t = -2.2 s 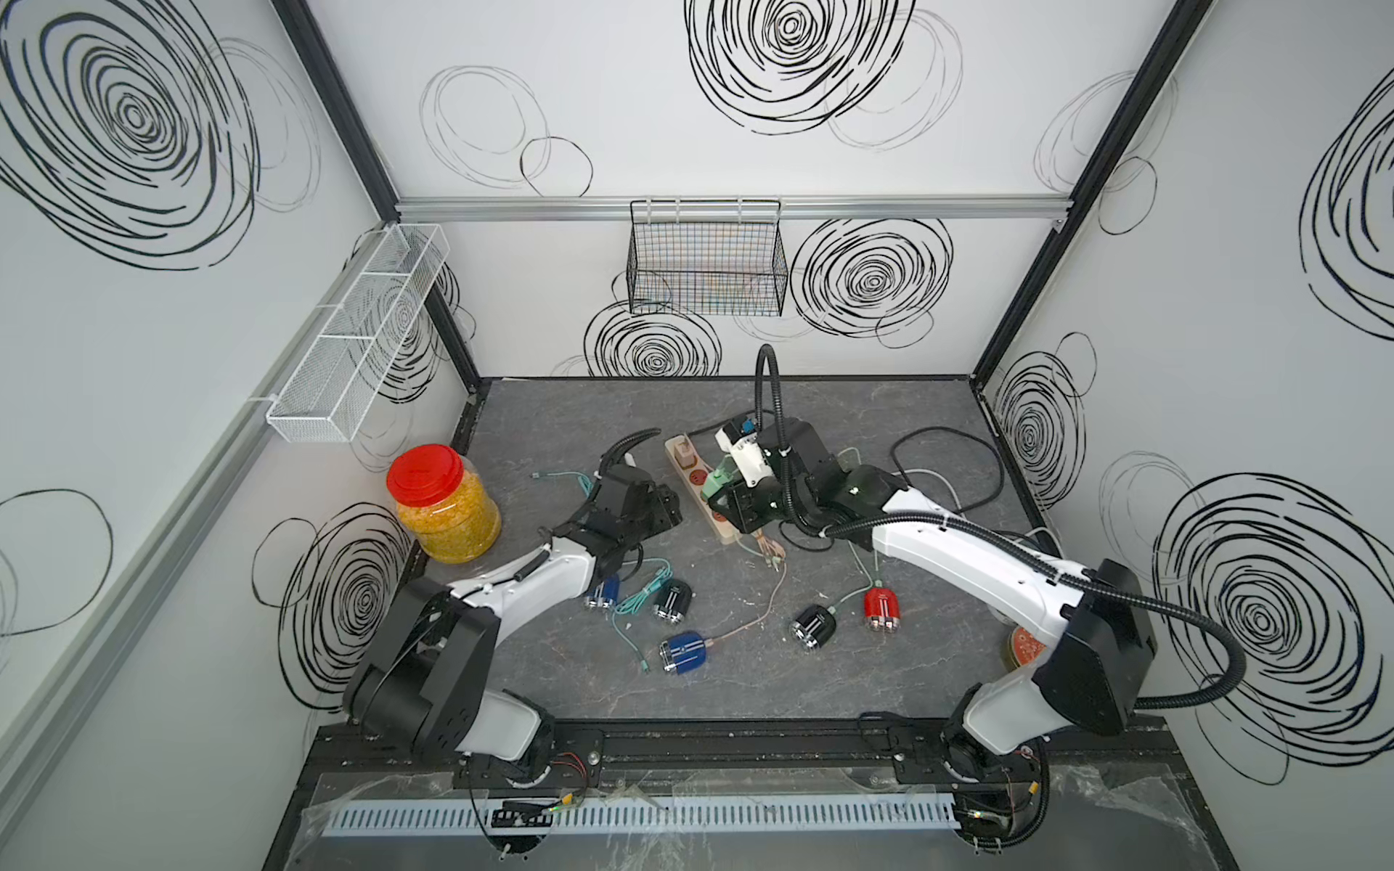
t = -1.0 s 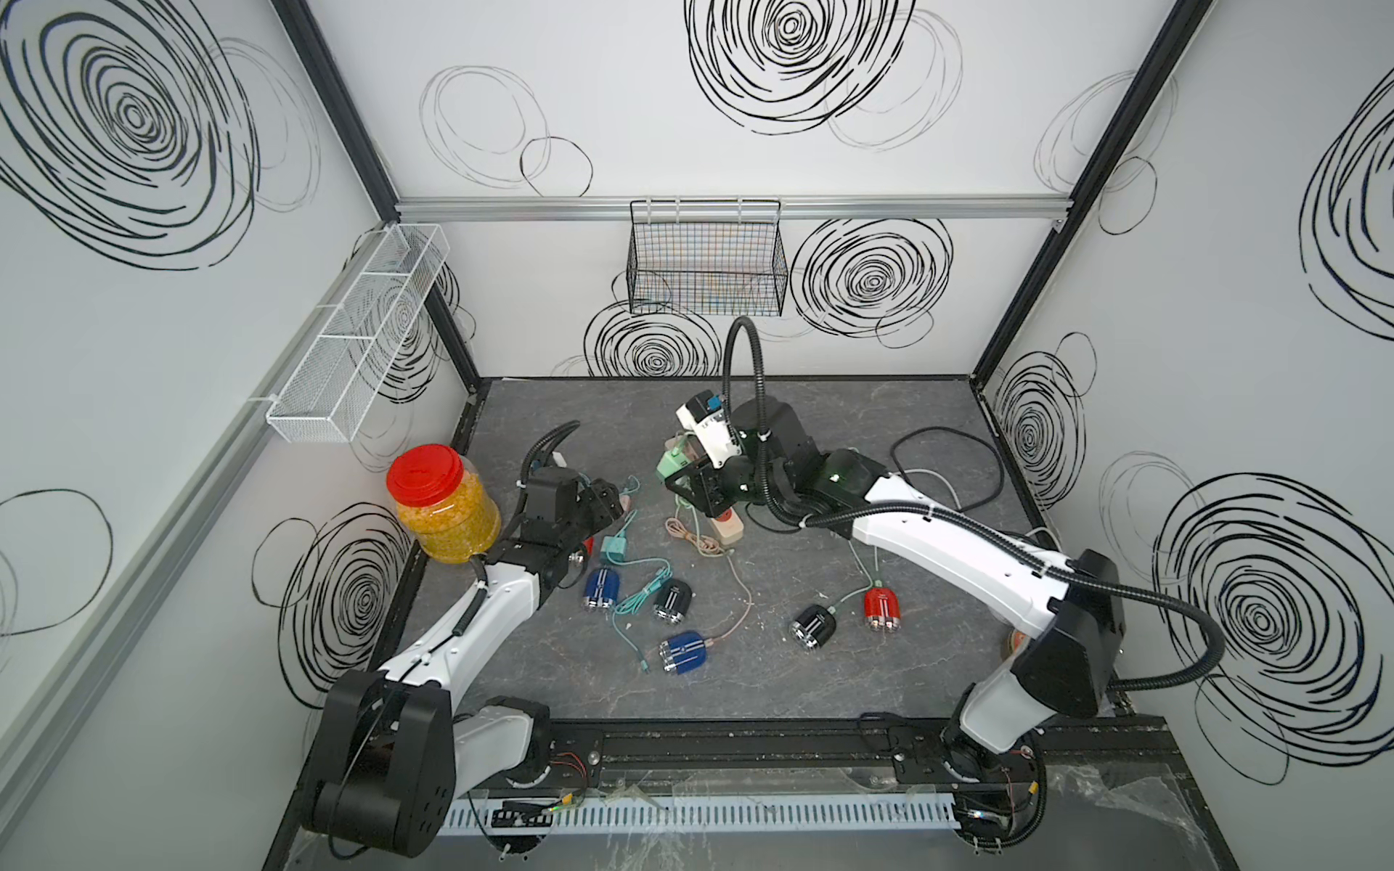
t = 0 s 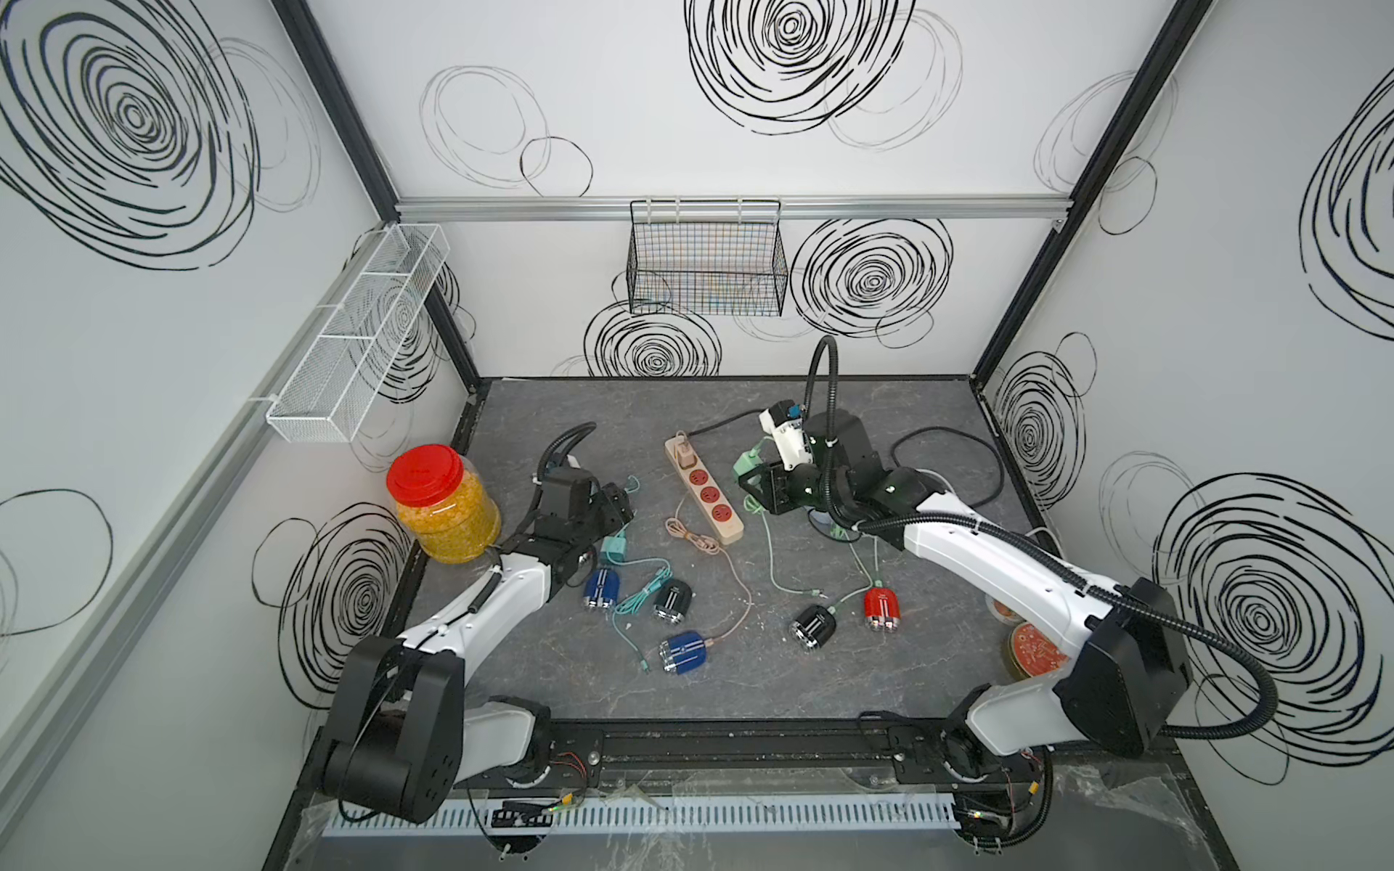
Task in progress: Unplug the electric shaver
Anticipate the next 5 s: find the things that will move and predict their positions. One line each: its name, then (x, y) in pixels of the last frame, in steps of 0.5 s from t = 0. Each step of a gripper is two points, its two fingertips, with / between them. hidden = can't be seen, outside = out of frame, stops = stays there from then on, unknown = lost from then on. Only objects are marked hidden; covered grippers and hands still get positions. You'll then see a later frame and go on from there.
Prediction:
robot's left gripper: (595, 514)/(626, 496) (602, 515)/(633, 497) (604, 512)/(635, 495) (609, 514)/(641, 497) (610, 511)/(642, 494) (611, 505)/(643, 488) (612, 491)/(644, 476) (626, 490)/(653, 480) (636, 537)/(680, 532) (648, 615)/(701, 625) (659, 641)/(710, 664)
robot's right gripper: (742, 480)/(754, 477) (727, 440)/(737, 441) (747, 467)/(757, 469) (742, 479)/(752, 481) (743, 481)/(758, 484) (751, 458)/(770, 462) (752, 466)/(773, 467) (705, 508)/(727, 500) (739, 596)/(761, 593) (744, 631)/(767, 631) (761, 622)/(783, 625)

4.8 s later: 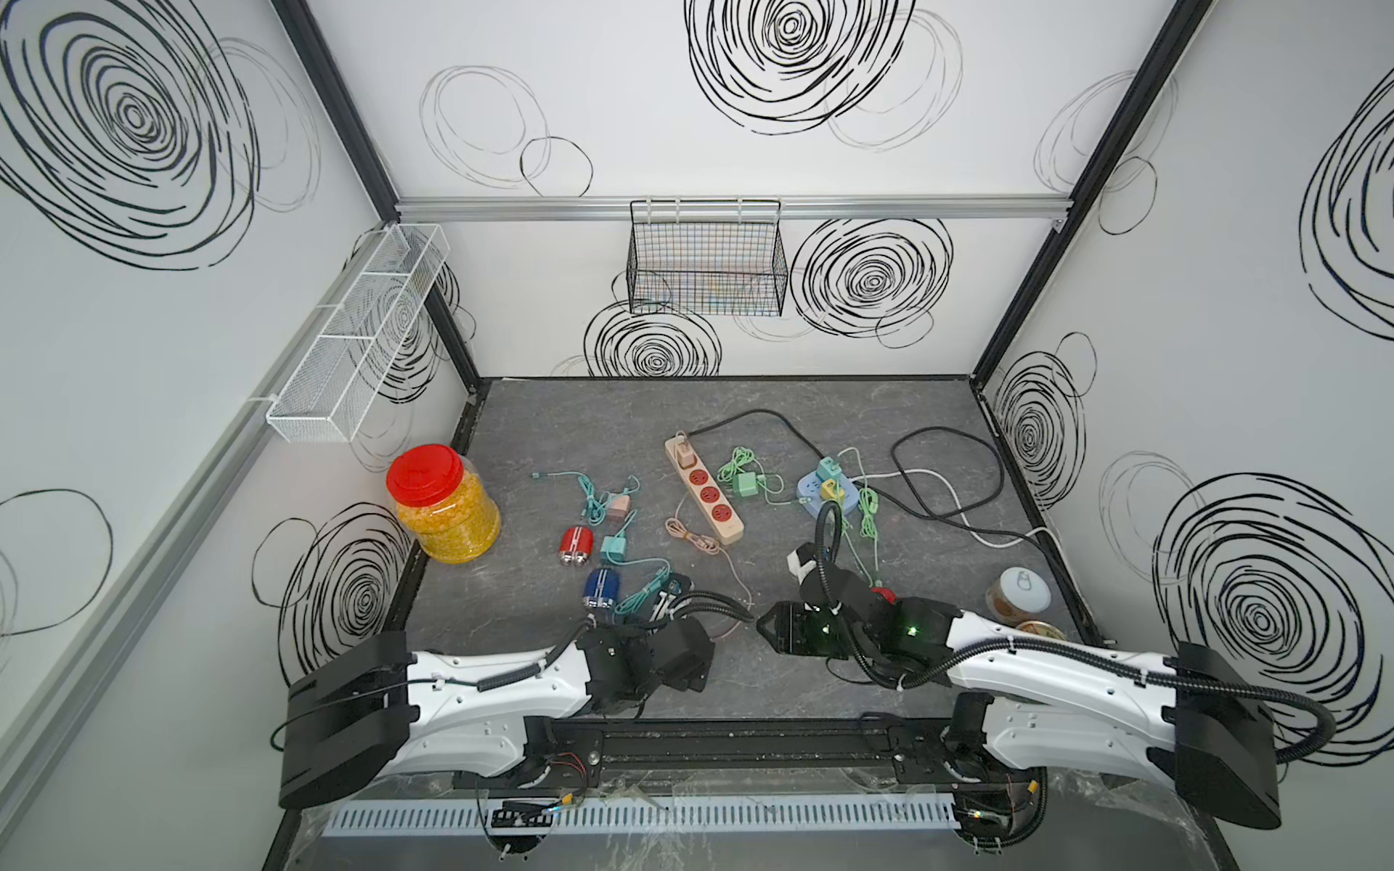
robot's left gripper: (652, 629)/(706, 647) (670, 647)/(714, 675) (676, 646)/(712, 675) (678, 650)/(706, 670) (676, 637)/(706, 654) (675, 639)/(704, 656) (679, 638)/(709, 655) (689, 636)/(719, 652) stops
robot's right gripper: (758, 626)/(781, 628) (757, 631)/(777, 633) (752, 637)/(773, 639) (743, 631)/(763, 634) (726, 608)/(743, 615) (714, 601)/(728, 608) (712, 602)/(713, 603) (725, 600)/(726, 601) (723, 597)/(724, 597) (713, 591)/(715, 591) (728, 597)/(729, 597)

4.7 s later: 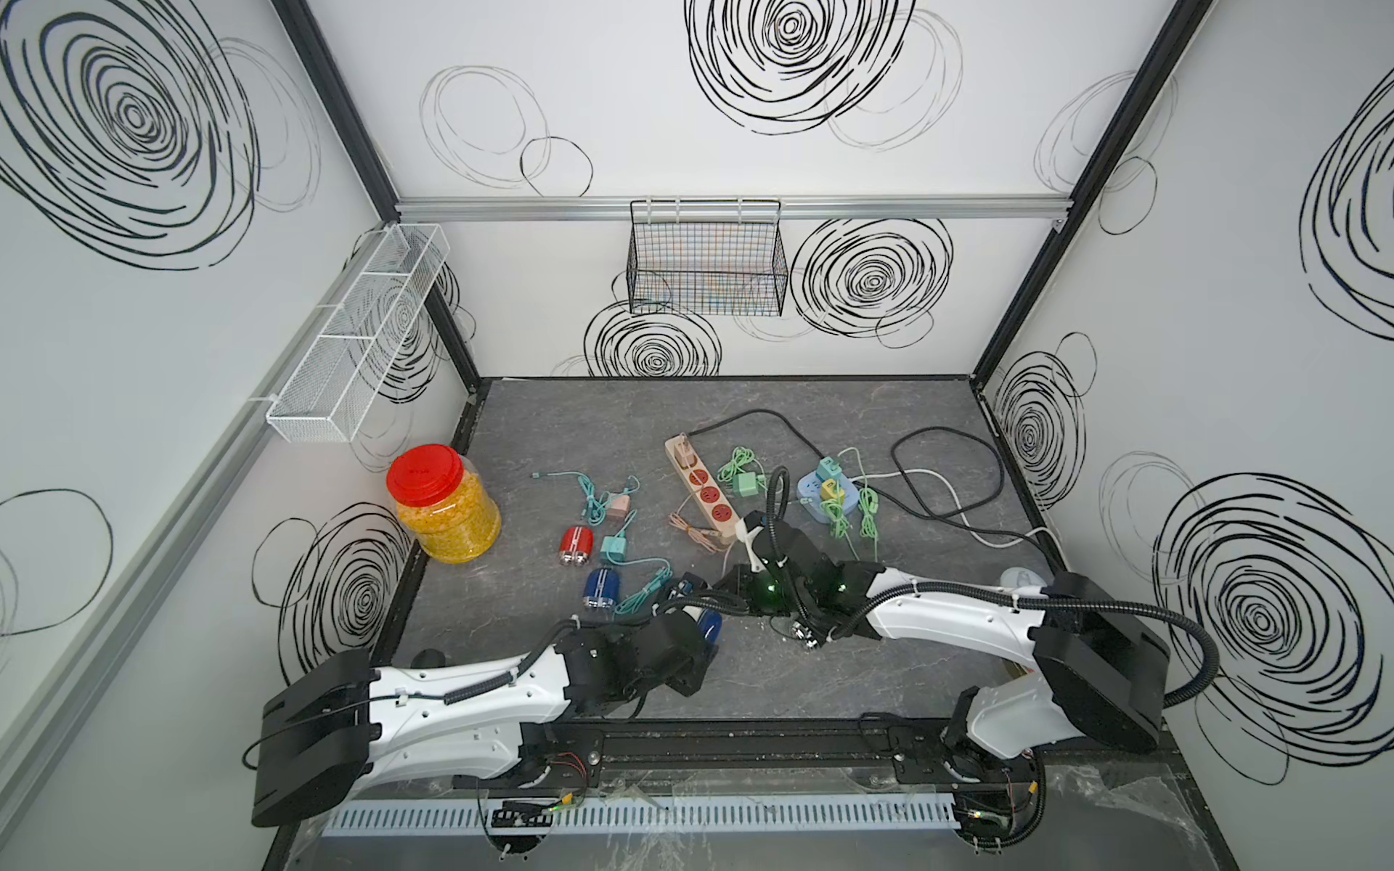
robot's left gripper: (685, 634)/(713, 649) (694, 632)/(721, 647) (673, 656)/(699, 672) (680, 651)/(695, 660) (685, 643)/(701, 655) (681, 633)/(707, 651) (661, 623)/(697, 644) (671, 630)/(708, 652) (653, 625)/(691, 641) (653, 625)/(692, 640) (646, 614)/(685, 625)
robot's right gripper: (716, 591)/(717, 591) (731, 594)/(732, 594) (751, 566)/(752, 566) (733, 592)/(735, 593) (738, 602)/(753, 606) (755, 586)/(772, 591) (762, 587)/(779, 593) (753, 590)/(771, 596) (711, 601)/(730, 604) (729, 595)/(750, 596) (754, 587)/(776, 588)

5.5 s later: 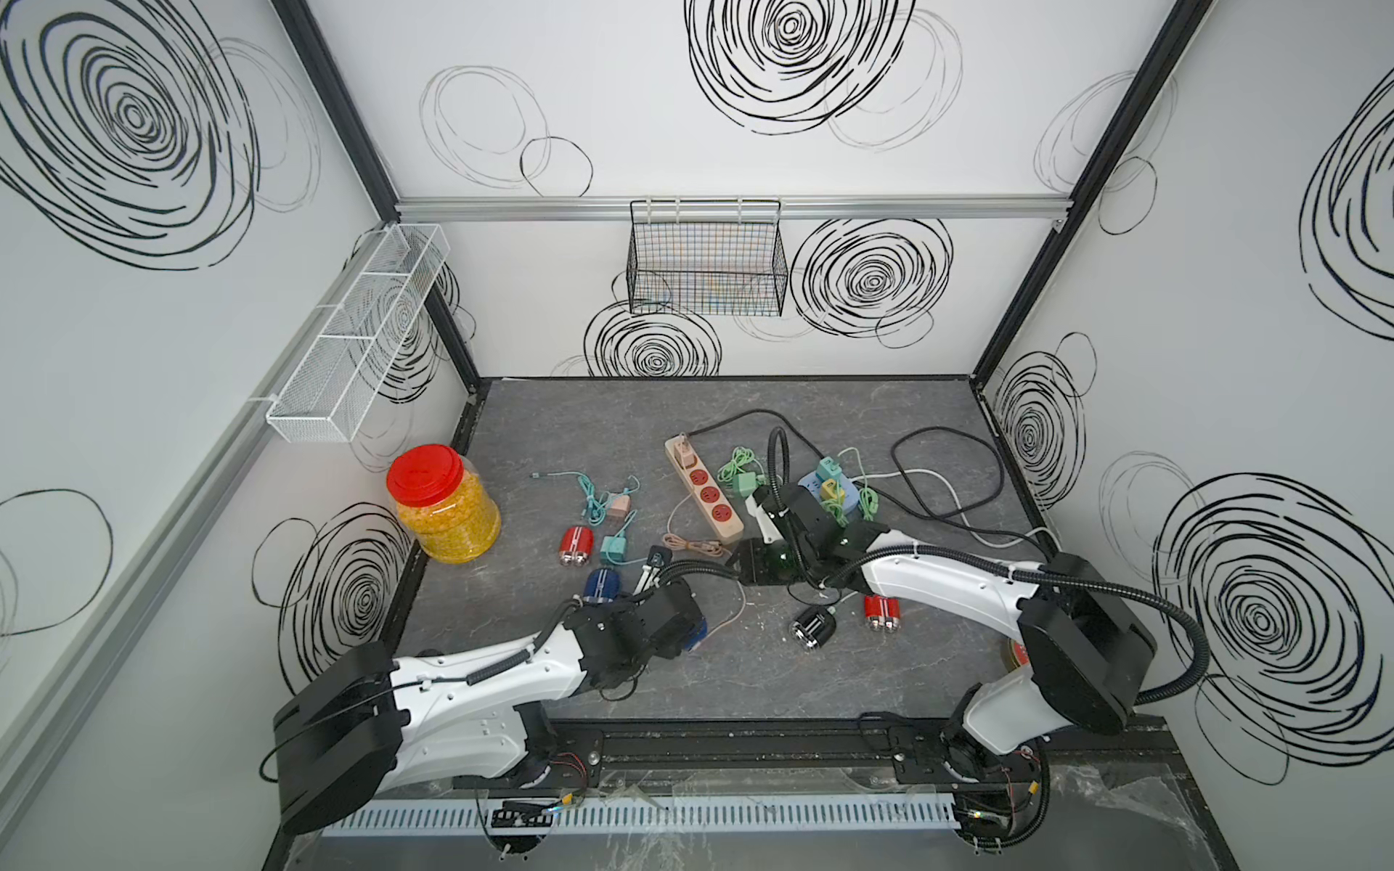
beige power strip with red sockets: (704, 488) (704, 488) (704, 488) (704, 488) (704, 488) (704, 488) (707, 497) (718, 512) (724, 516) stops
robot's left gripper: (638, 603)/(678, 612) (628, 532)/(672, 529) (618, 484)/(662, 470) (627, 467)/(662, 453) (628, 445)/(659, 428) (632, 445)/(670, 424) (645, 440)/(660, 431) (669, 446)/(670, 446) (686, 463)/(687, 463) (684, 467)/(685, 466) (696, 472)/(696, 471)
robot's right gripper: (727, 569)/(748, 569) (712, 517)/(740, 516) (704, 450)/(731, 448) (688, 446)/(715, 441) (684, 460)/(705, 455) (673, 453)/(688, 449) (673, 456)/(684, 451) (687, 481)/(698, 476) (688, 481)/(699, 476) (690, 480)/(701, 475) (699, 472)/(709, 468)

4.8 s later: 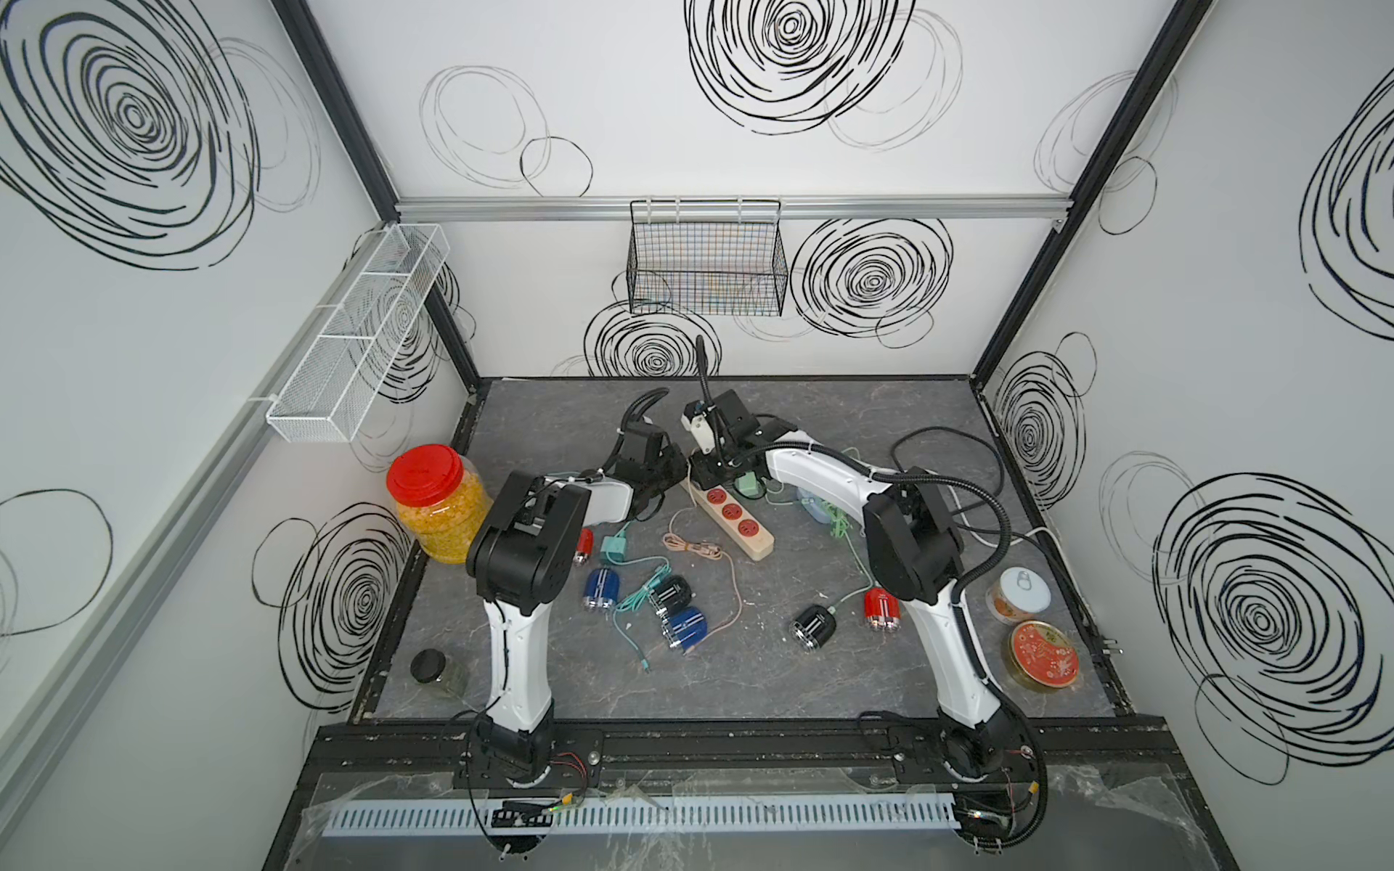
robot's left gripper: (685, 467)/(686, 467) (695, 476)/(695, 475) (699, 469)/(699, 468) (694, 473)/(694, 473) (696, 471)/(697, 471) (695, 471)/(695, 471) (698, 472)/(699, 471) (700, 471)/(701, 471) (700, 468)/(700, 467) (702, 483)/(703, 483) (687, 497)/(687, 496)

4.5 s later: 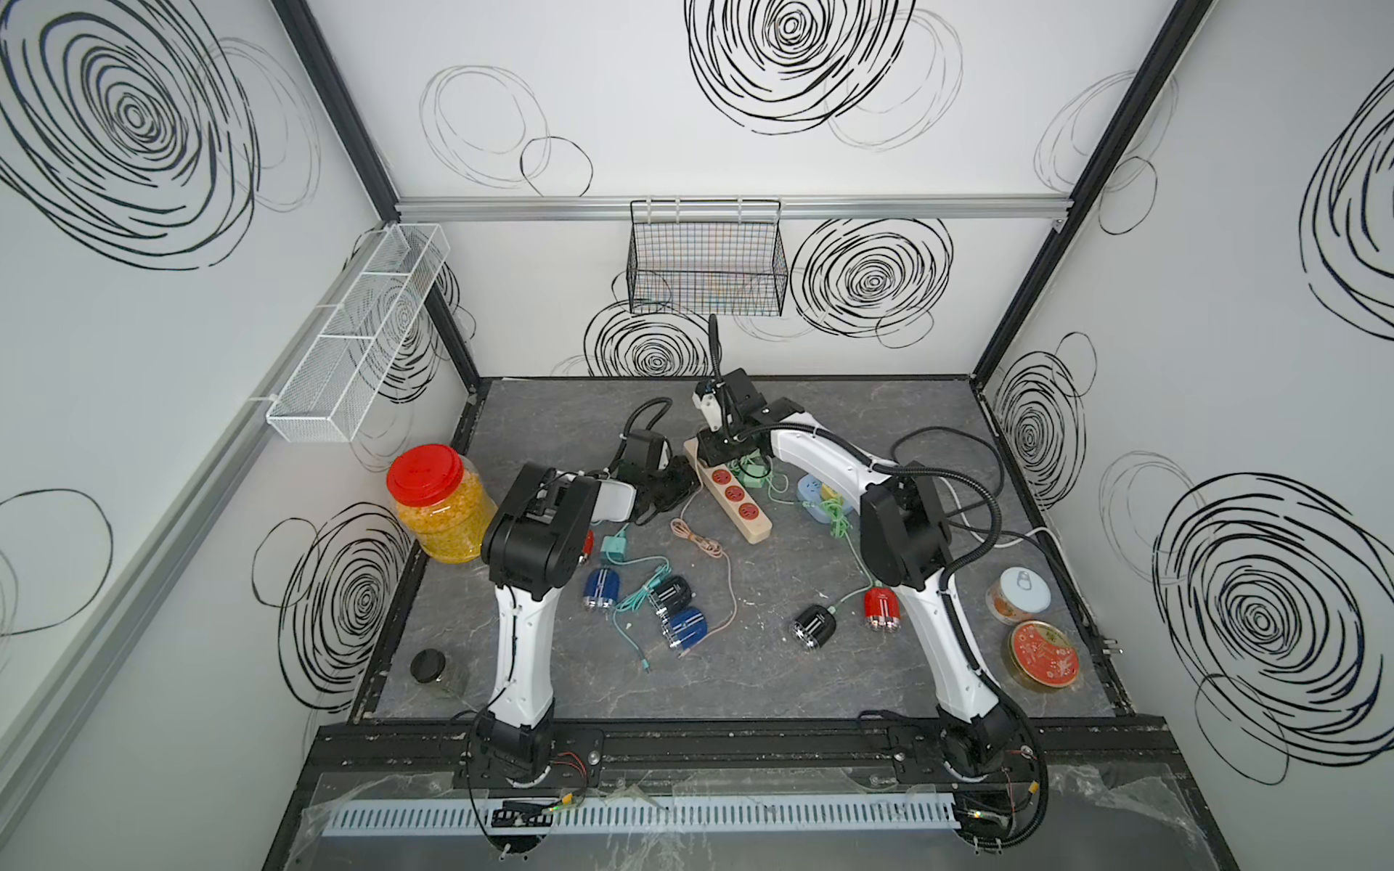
robot's left gripper: (702, 483)/(703, 483) (687, 497)/(687, 496) (687, 448)/(687, 448) (709, 463)/(709, 462) stops

